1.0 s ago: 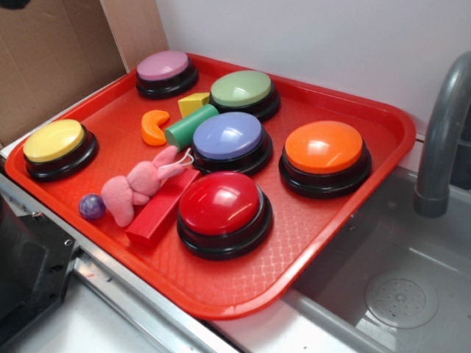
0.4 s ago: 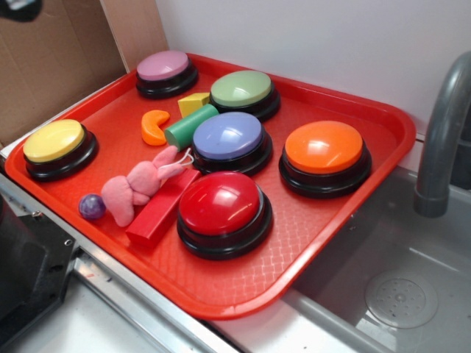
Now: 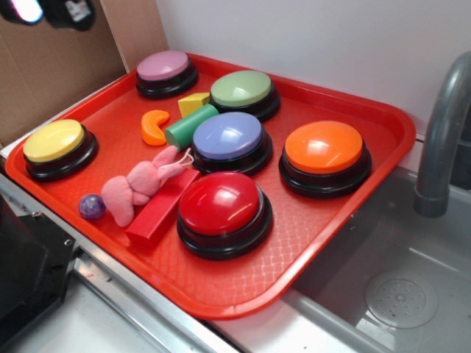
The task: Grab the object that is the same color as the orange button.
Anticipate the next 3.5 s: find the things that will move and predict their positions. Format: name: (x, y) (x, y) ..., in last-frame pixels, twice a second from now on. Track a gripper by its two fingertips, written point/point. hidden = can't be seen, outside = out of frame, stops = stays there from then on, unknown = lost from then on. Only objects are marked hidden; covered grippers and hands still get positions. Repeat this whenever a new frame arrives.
orange curved toy slice: (154, 127) (154, 127) (153, 127) (152, 128) (148, 128) (143, 128) (138, 122) (125, 107)
robot's right gripper: (43, 25)/(86, 28) (89, 61)/(134, 65) (112, 92)/(158, 94) (118, 114)/(162, 115) (127, 124)/(165, 125) (134, 125)/(158, 126) (128, 127)/(152, 129) (120, 102)/(144, 106)

